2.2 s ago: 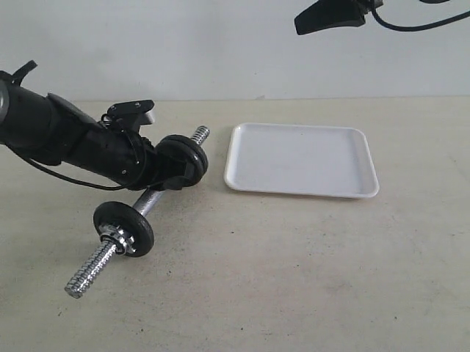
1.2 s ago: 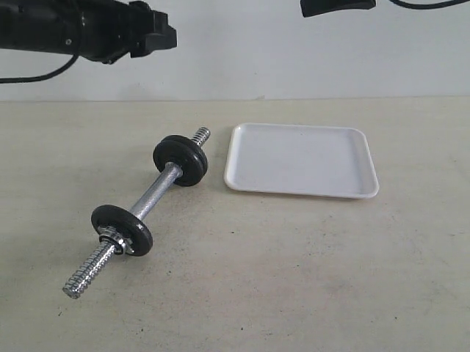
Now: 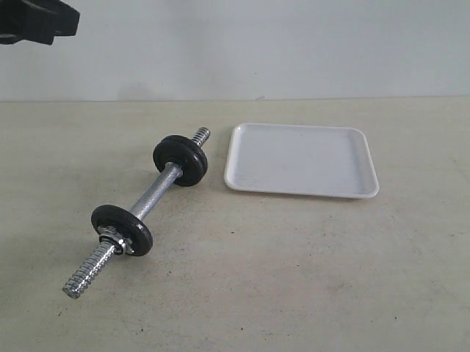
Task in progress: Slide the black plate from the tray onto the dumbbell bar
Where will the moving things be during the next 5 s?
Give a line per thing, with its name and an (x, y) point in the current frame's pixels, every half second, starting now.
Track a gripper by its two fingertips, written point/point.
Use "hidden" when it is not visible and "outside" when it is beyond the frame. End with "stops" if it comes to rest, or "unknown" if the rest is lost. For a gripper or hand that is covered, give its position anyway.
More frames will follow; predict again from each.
robot's left gripper: (72, 22)/(75, 24) (5, 16)/(9, 17) outside outside outside stops

